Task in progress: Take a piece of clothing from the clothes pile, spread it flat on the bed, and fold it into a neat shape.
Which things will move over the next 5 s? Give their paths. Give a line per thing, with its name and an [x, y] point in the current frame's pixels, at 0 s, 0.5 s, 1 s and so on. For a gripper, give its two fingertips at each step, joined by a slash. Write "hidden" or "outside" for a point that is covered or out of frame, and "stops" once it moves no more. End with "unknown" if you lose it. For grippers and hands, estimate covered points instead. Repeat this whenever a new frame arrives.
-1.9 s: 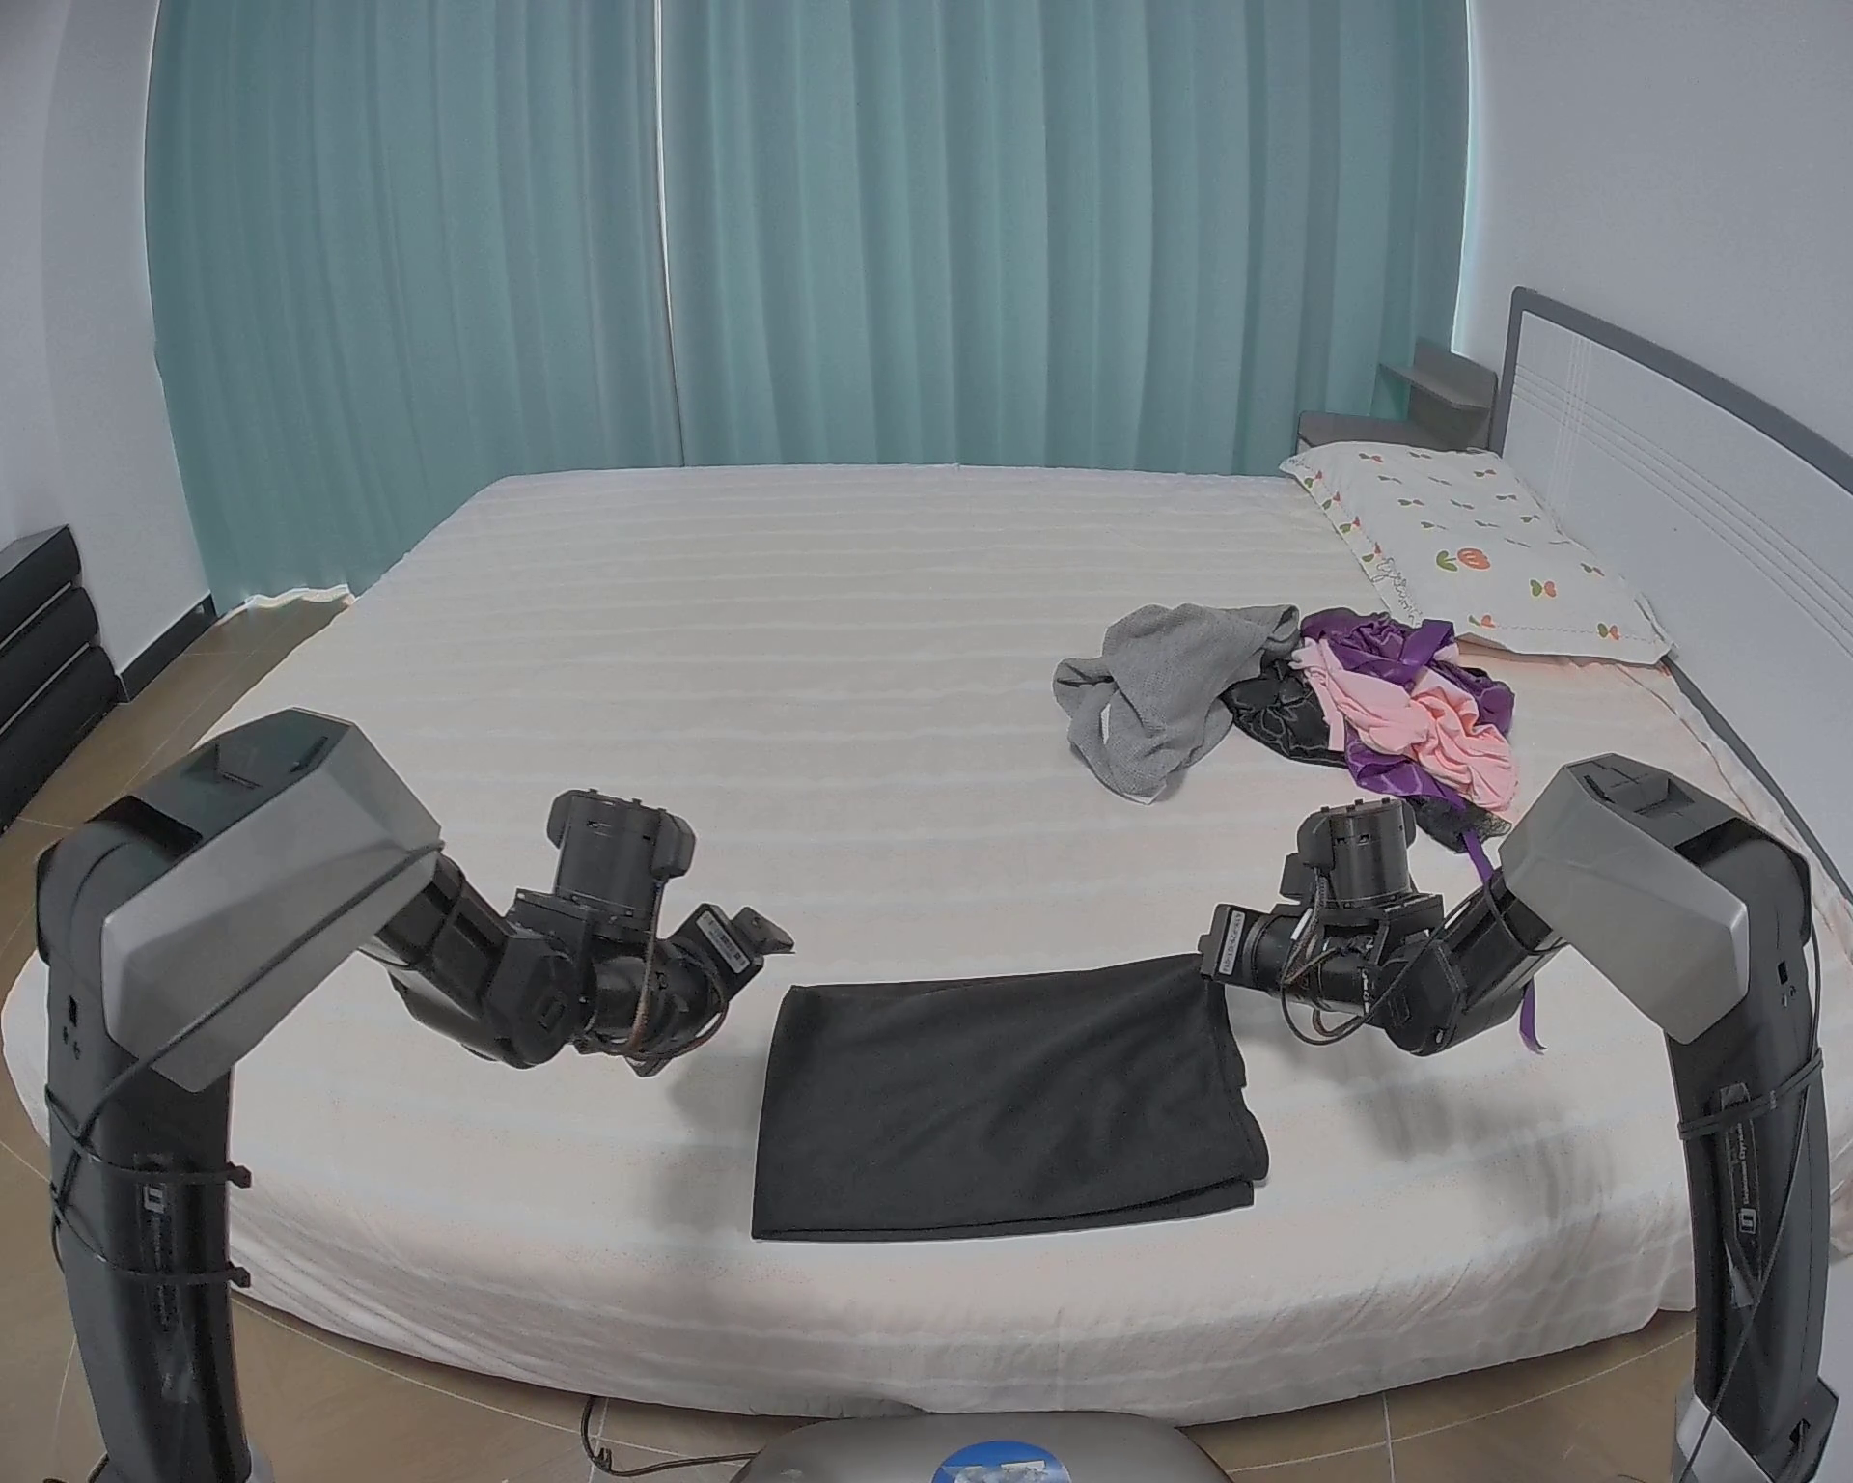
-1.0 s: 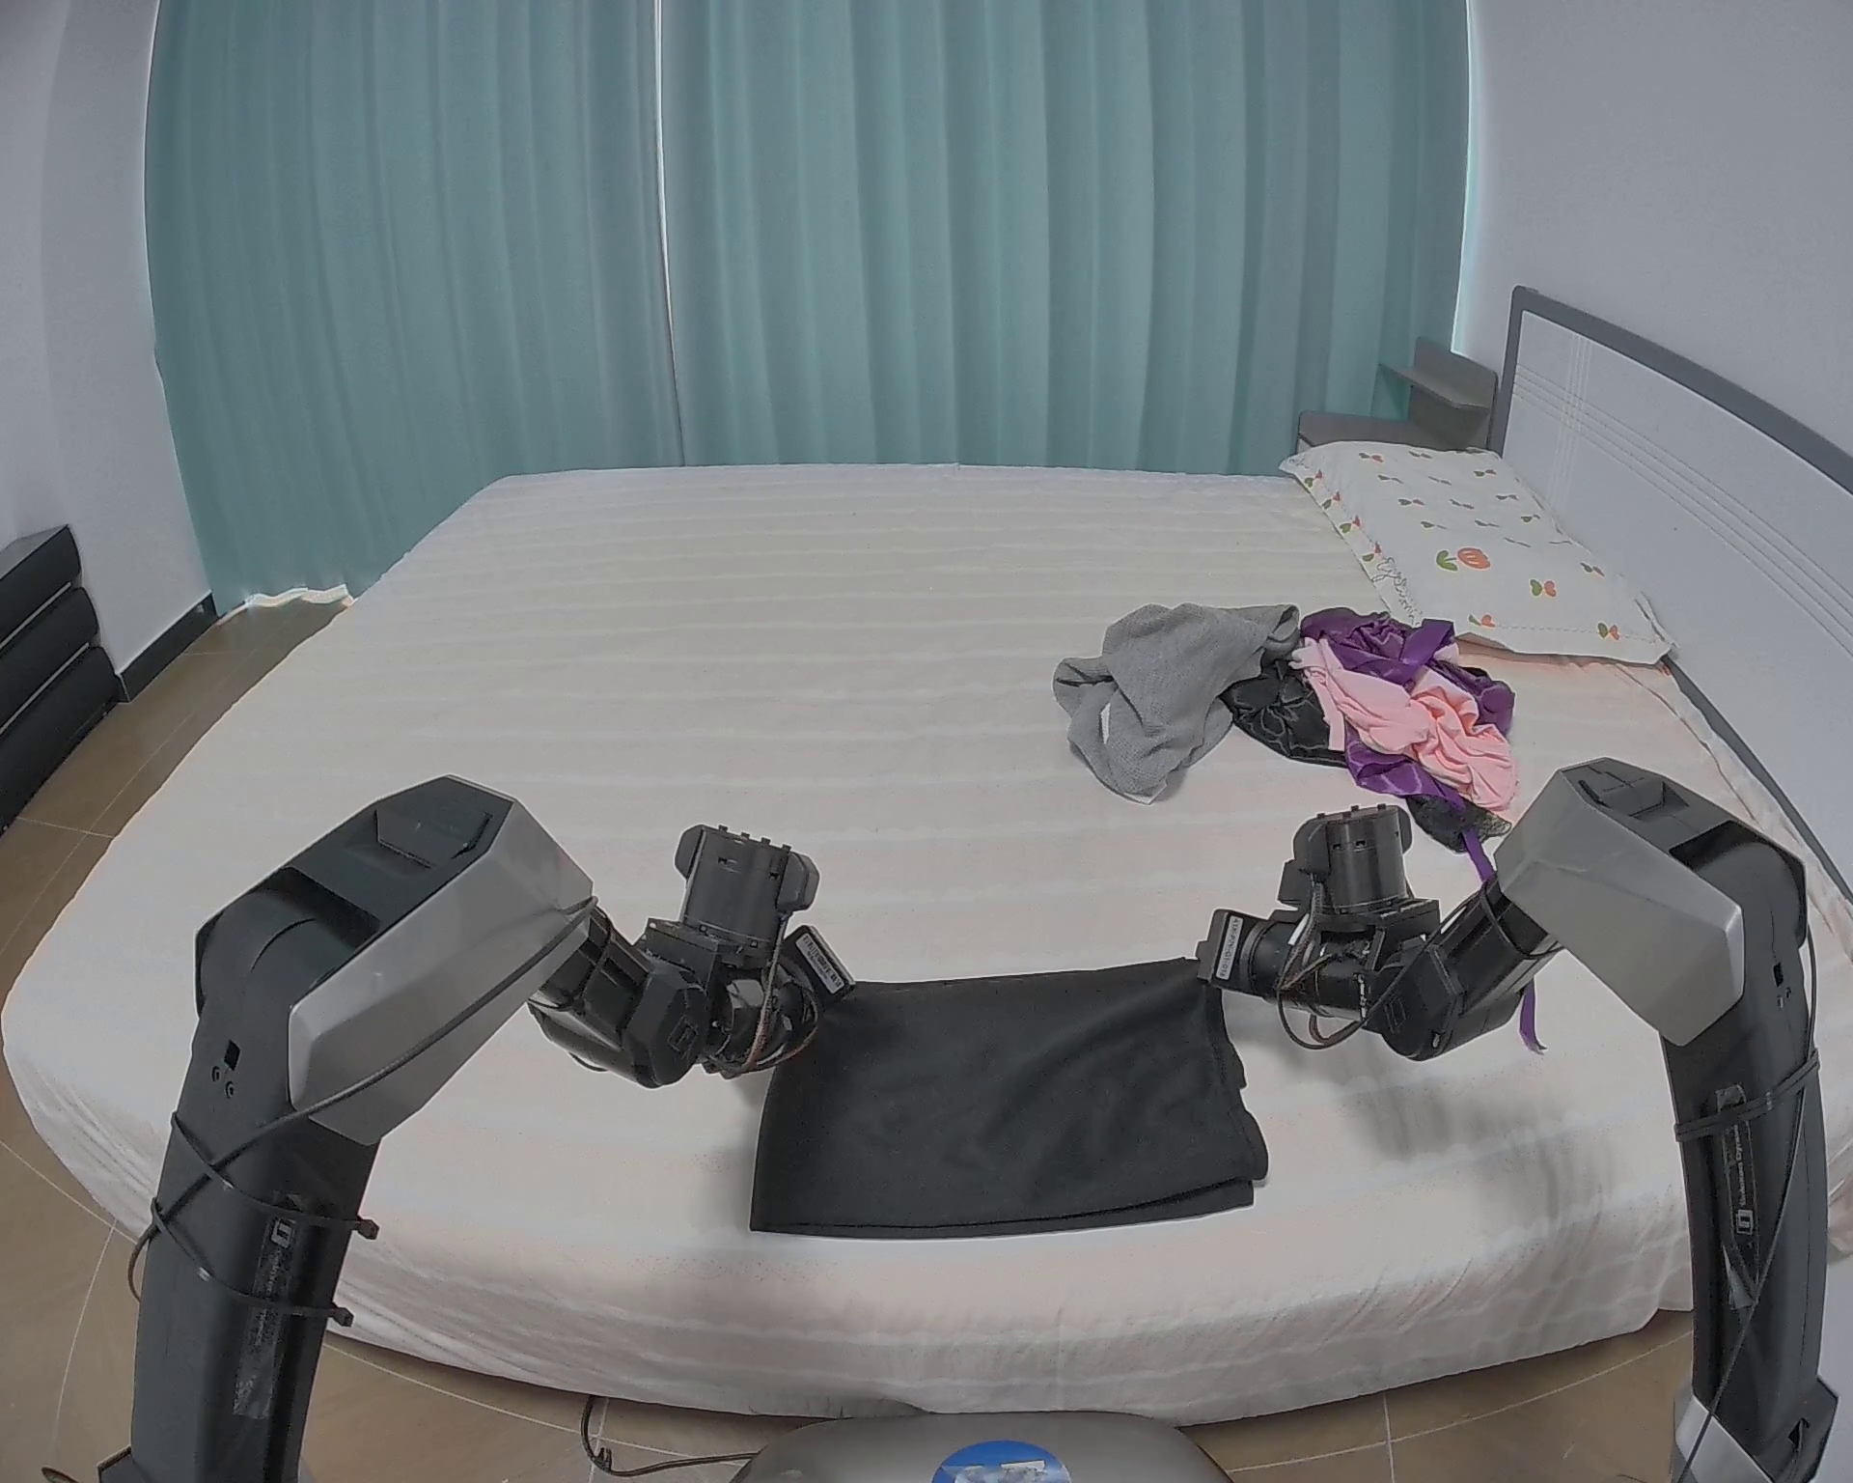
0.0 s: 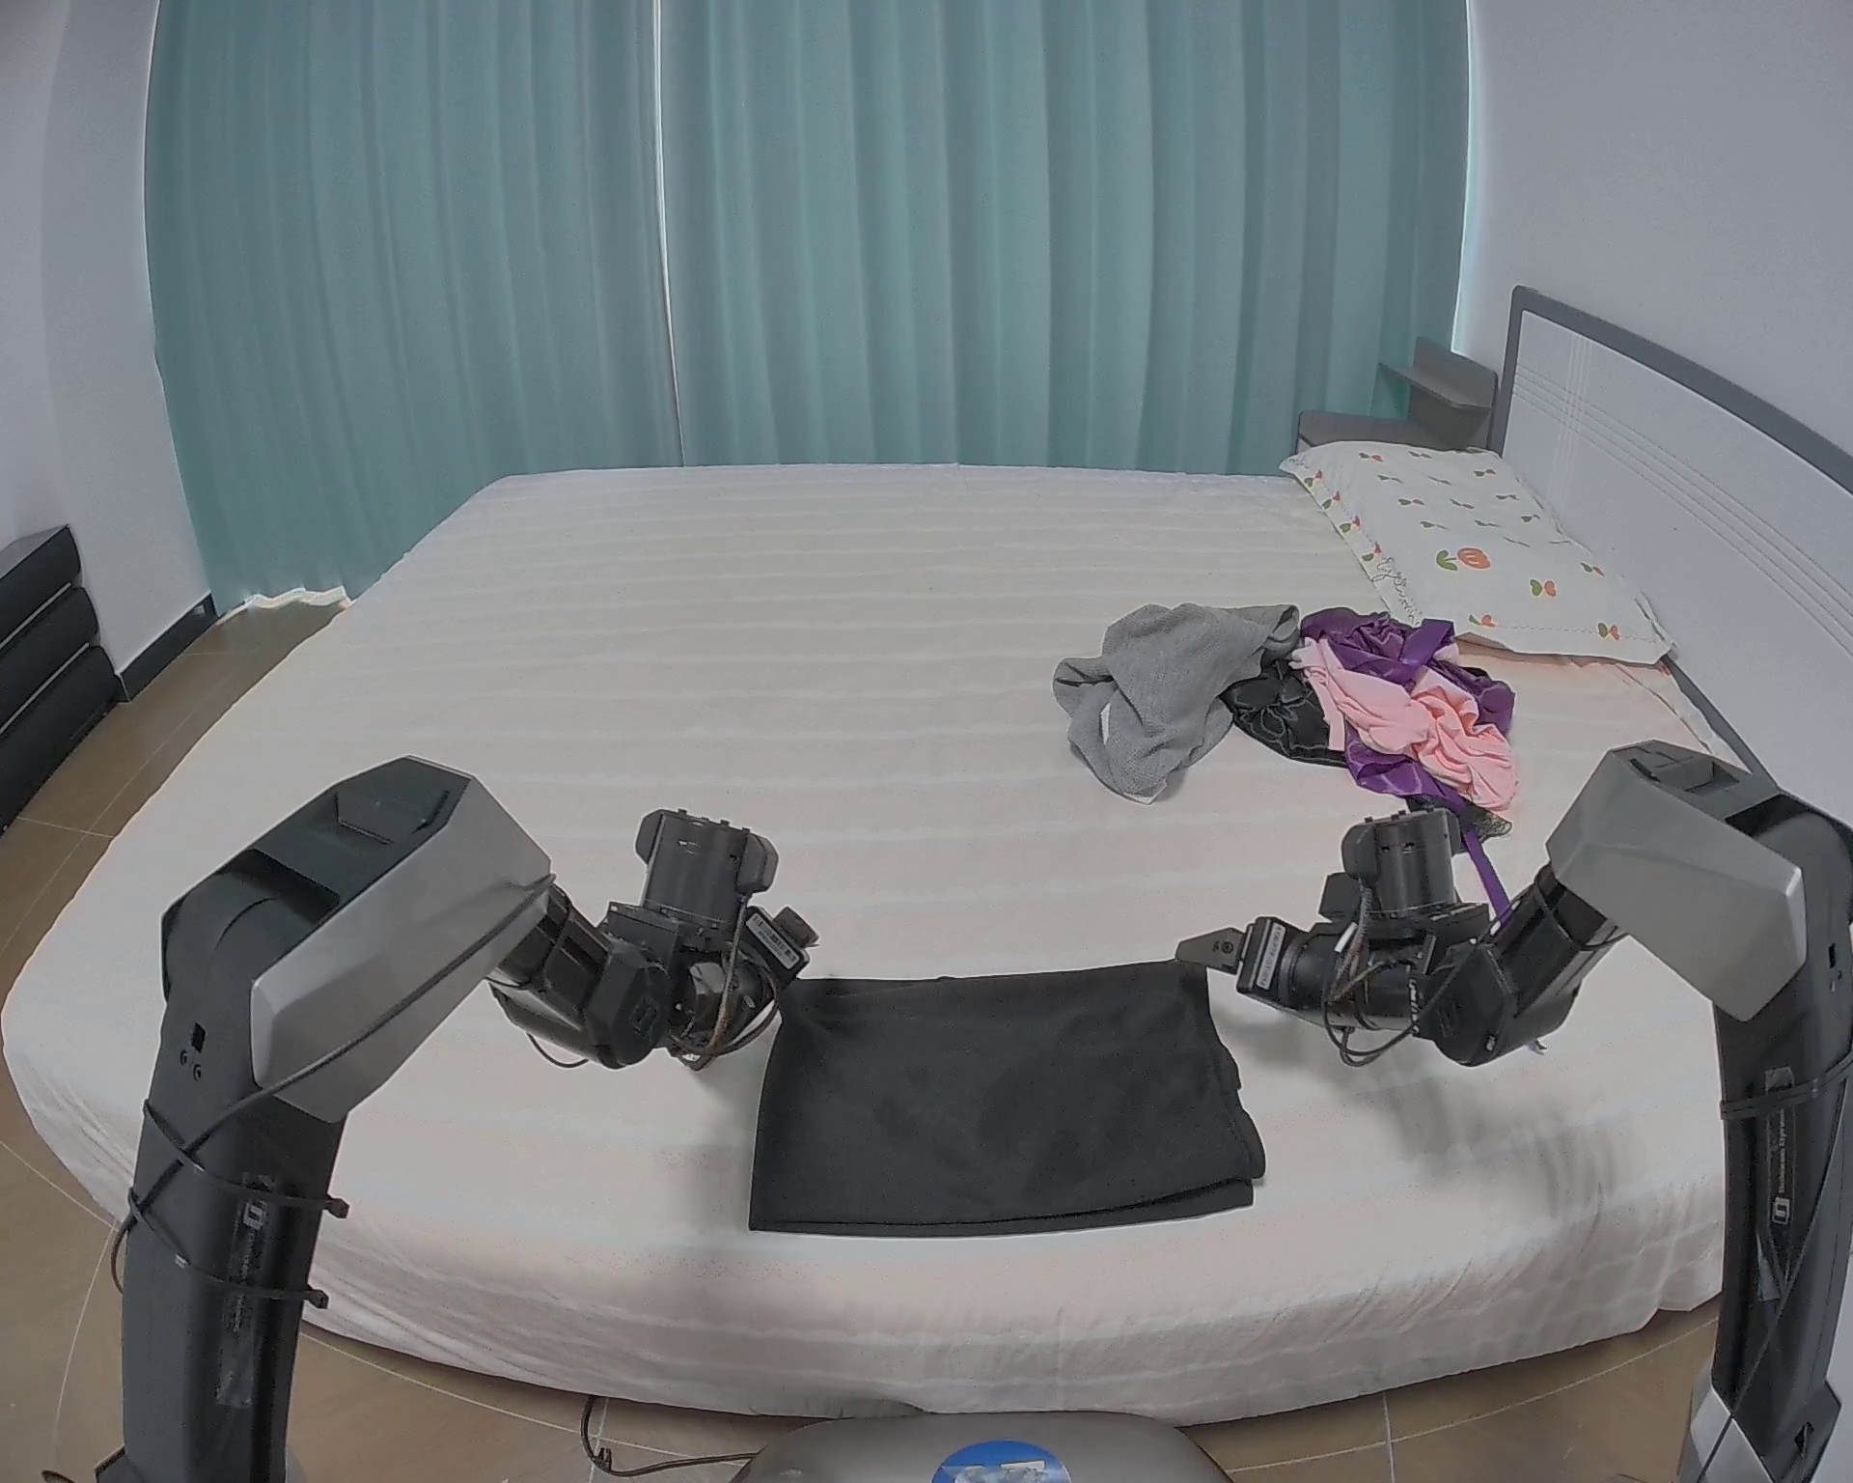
robot's left gripper: [721, 1029]/[805, 942] [678, 1083]/[751, 979] stops
robot's right gripper: [1184, 958]/[1275, 997] [1210, 1080]/[1293, 1116] [1180, 1115]/[1263, 1145] [1231, 1153]/[1236, 1155] [1254, 1156]/[1259, 1158] [1218, 1118]/[1297, 1143] [1165, 963]/[1246, 1009] [1141, 948]/[1223, 994] [1184, 959]/[1189, 961] [1198, 955]/[1203, 957] [1195, 955]/[1218, 969]

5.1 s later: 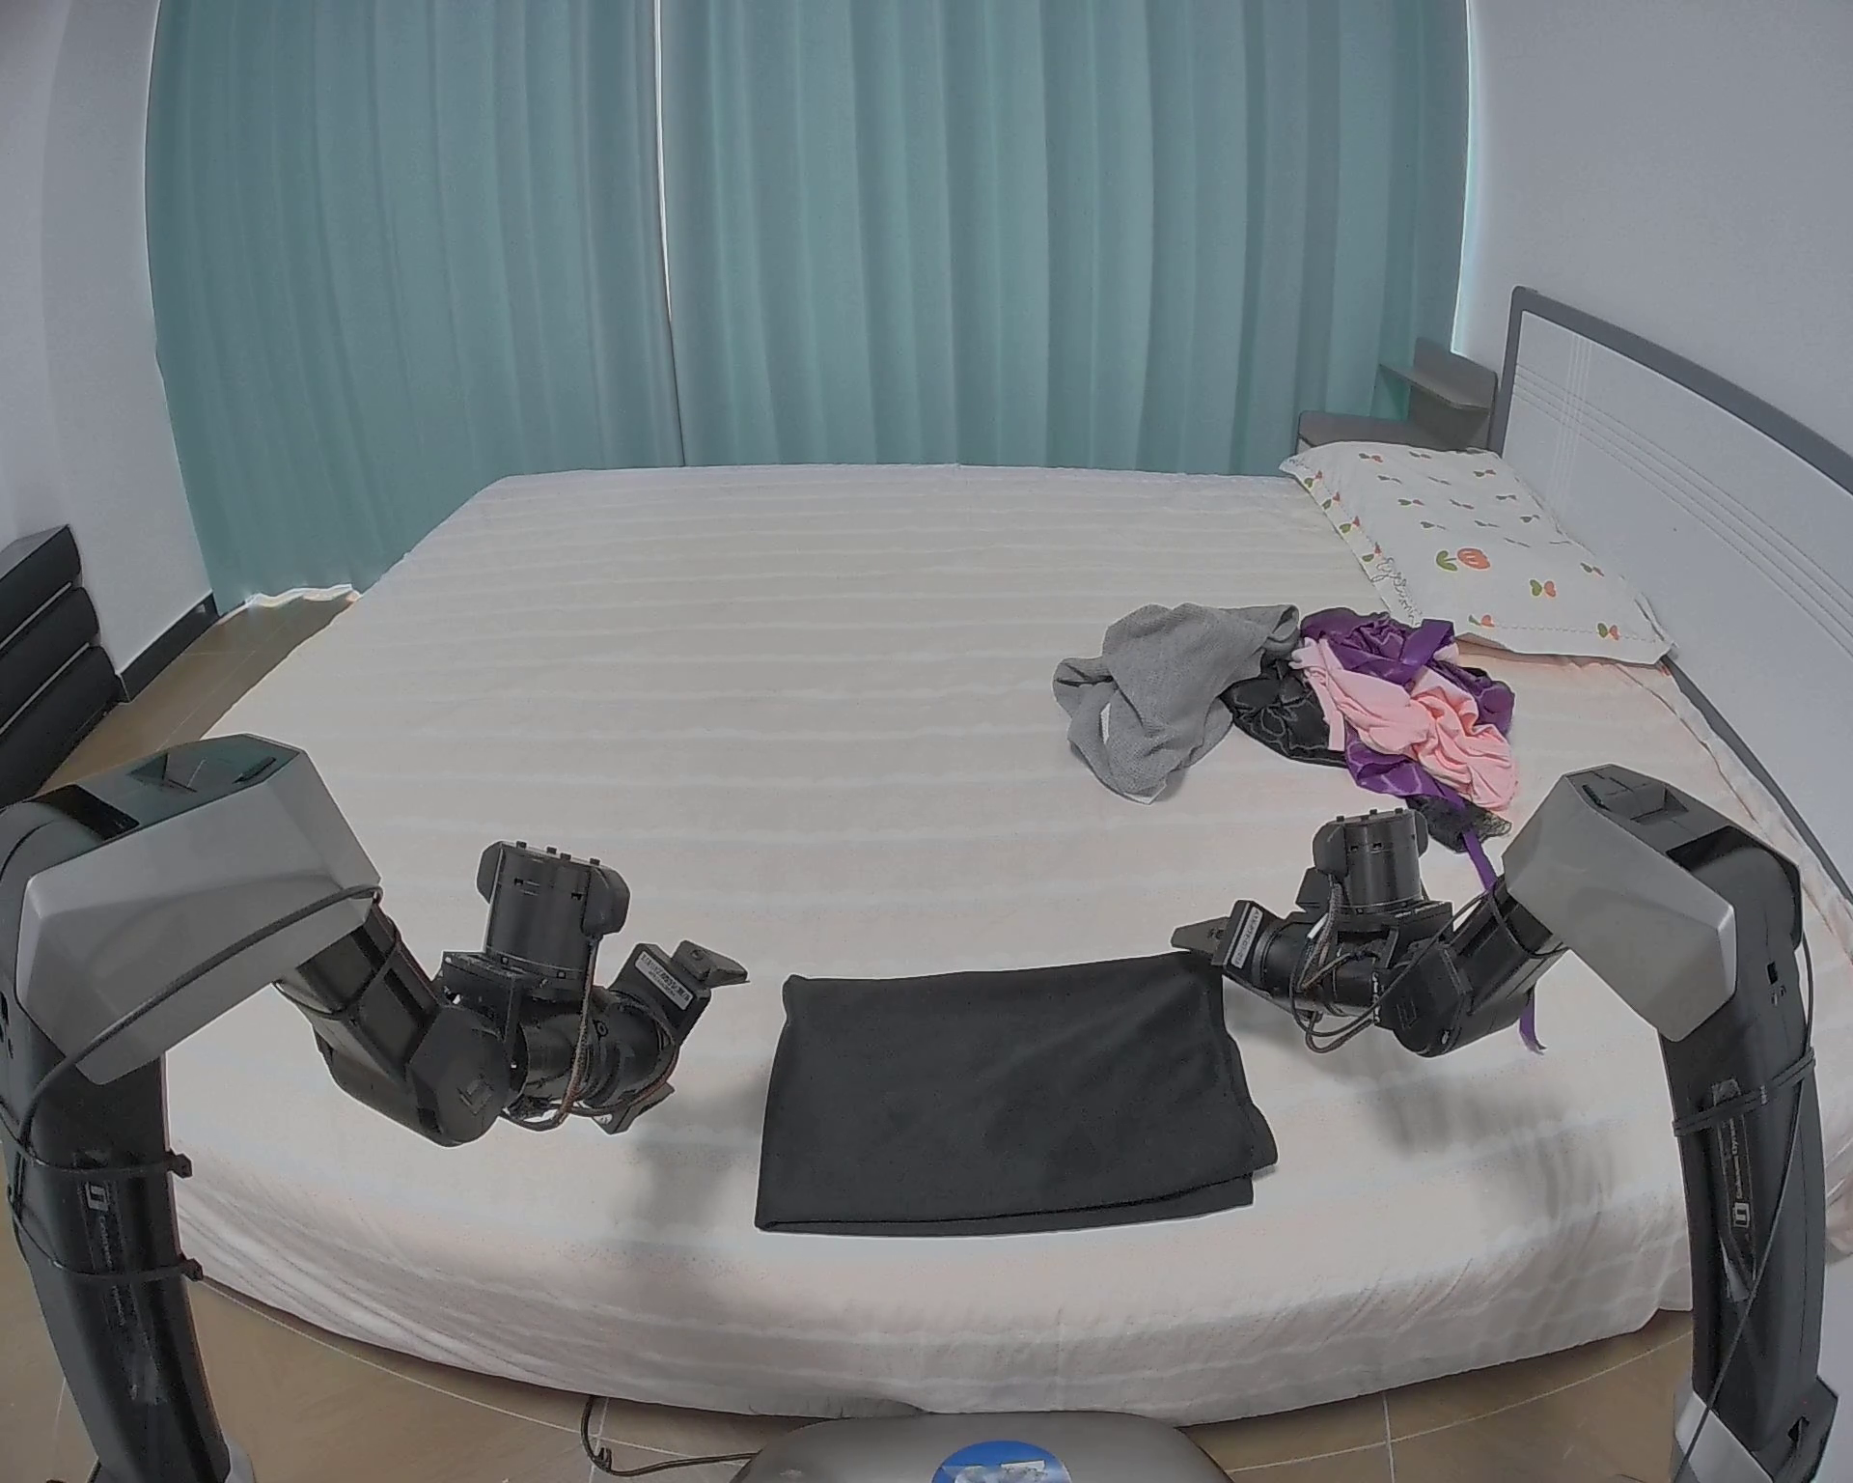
robot's left gripper: [668, 1086]/[739, 979] [679, 1092]/[763, 997] [744, 1080]/[851, 1029] [771, 1090]/[852, 1054] [803, 1075]/[811, 1071] [801, 1078]/[809, 1074] [800, 1077]/[807, 1073] [793, 1069]/[801, 1065] [771, 1070]/[779, 1066] stops
robot's right gripper: [1182, 943]/[1238, 976] [1225, 951]/[1301, 1014] [1271, 966]/[1326, 1051] [1269, 978]/[1324, 1062] [1266, 984]/[1321, 1067] stops

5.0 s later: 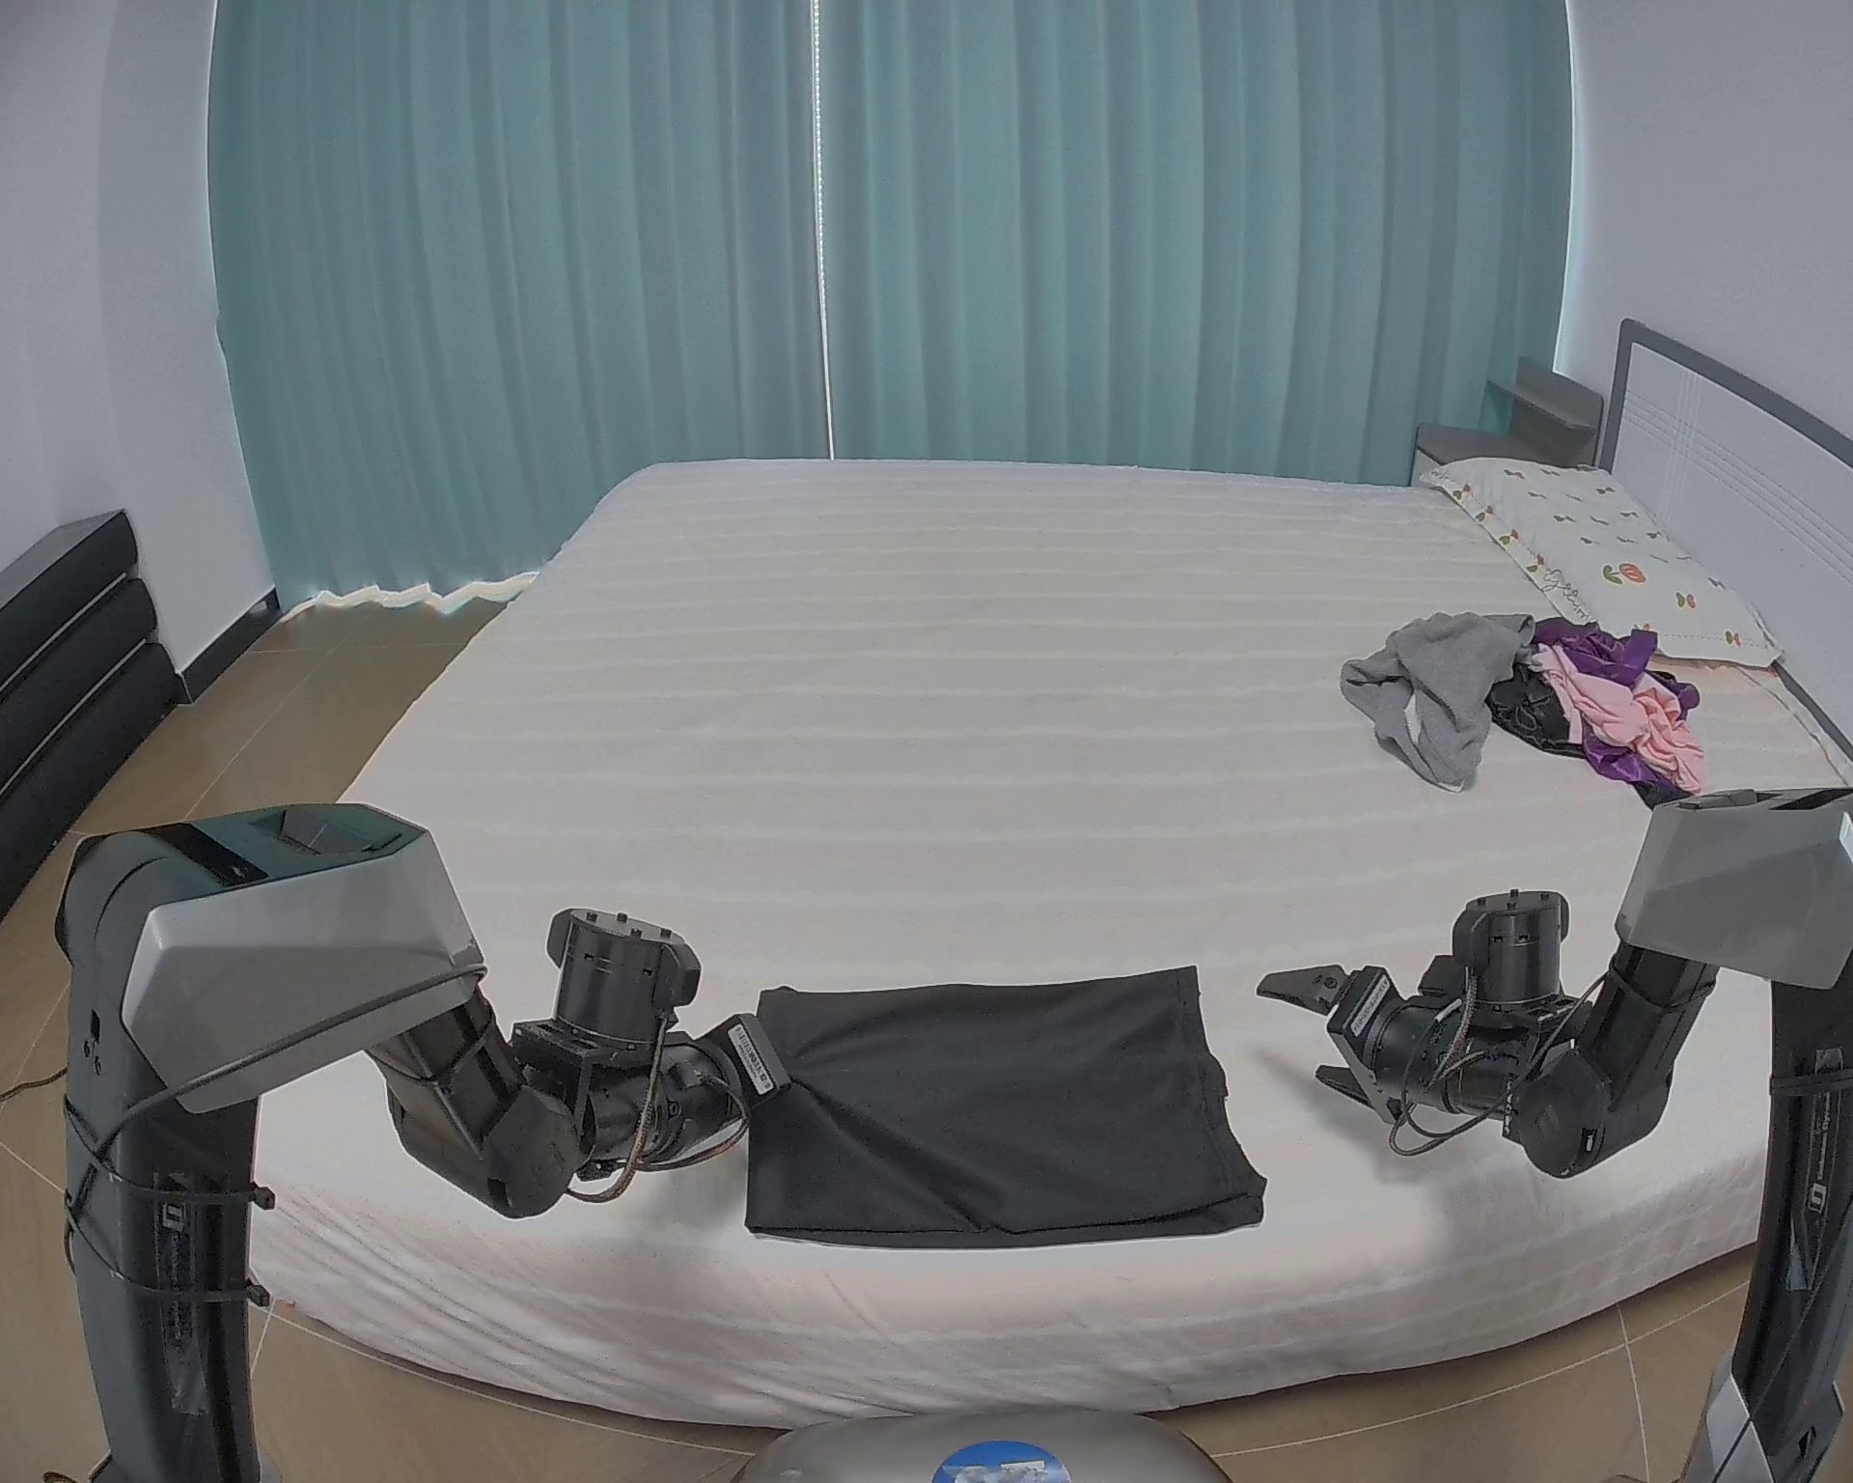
robot's left gripper: [763, 1075]/[771, 1070] [770, 1093]/[778, 1089] [720, 1117]/[821, 1050] [684, 1087]/[770, 1001] [545, 976]/[623, 868] [285, 799]/[384, 693] [34, 871]/[115, 794] outside outside outside/[87, 1186] [12, 1163]/[131, 1208]
robot's right gripper: [1264, 992]/[1321, 1075] [1265, 992]/[1321, 1076] [1264, 991]/[1320, 1074] [1259, 997]/[1316, 1078] [1305, 951]/[1375, 1023] [1523, 828]/[1603, 875] [1697, 1028]/[1774, 1012] [1768, 1223]/outside outside [1811, 1227]/outside [1842, 1150]/outside

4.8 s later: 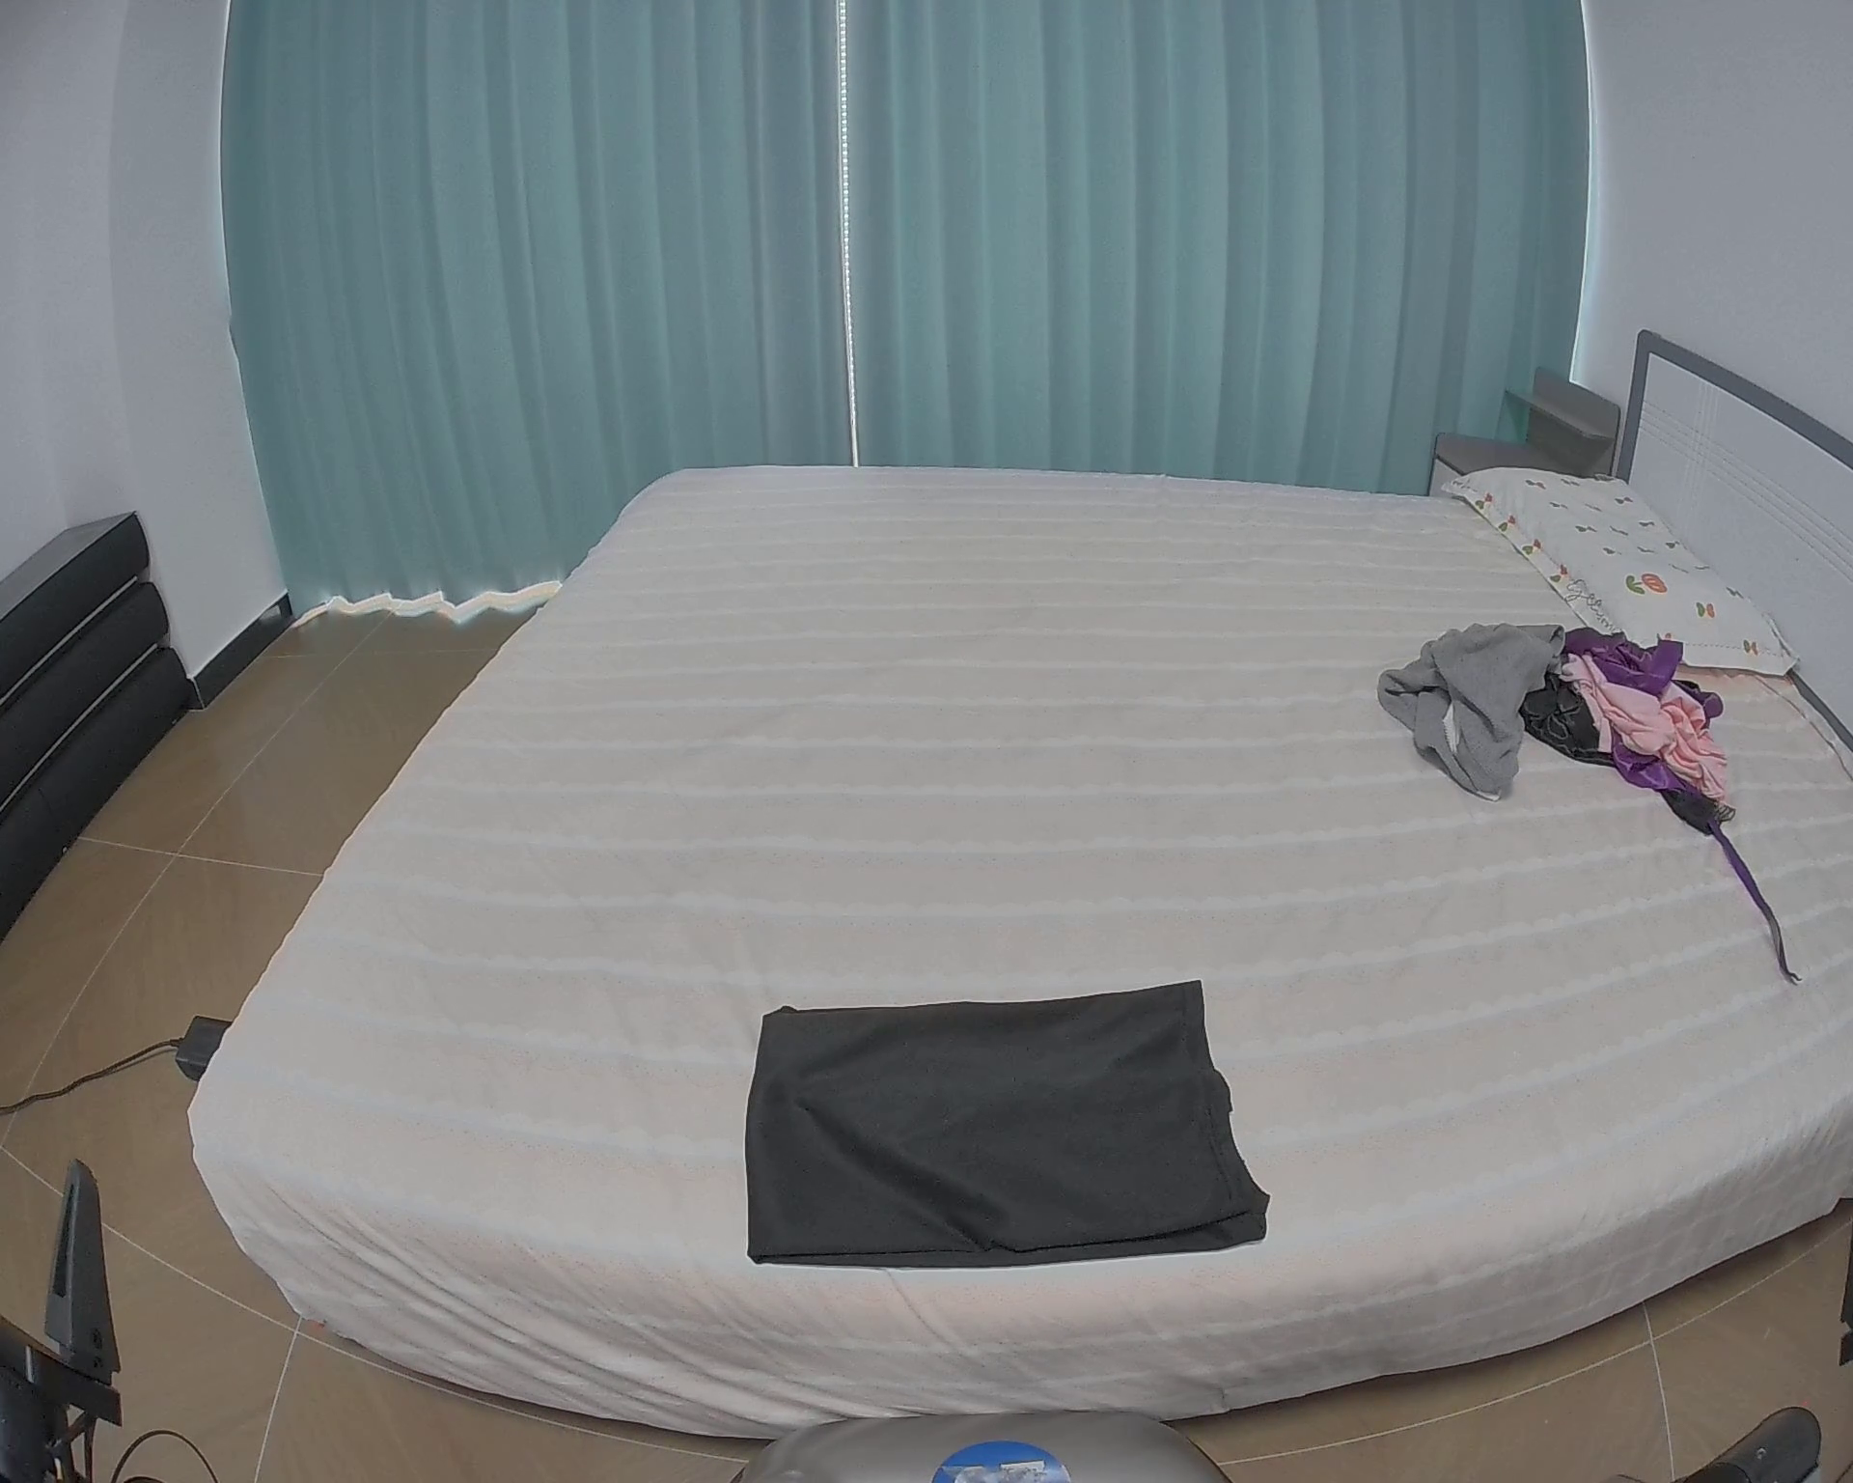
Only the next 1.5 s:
robot's left gripper: outside/[82, 1167] [75, 1219]/[200, 1269] [84, 1228]/[211, 1280] [82, 1238]/[208, 1283]
robot's right gripper: outside [1780, 1206]/outside [1753, 1233]/outside [1720, 1268]/[1823, 1195]

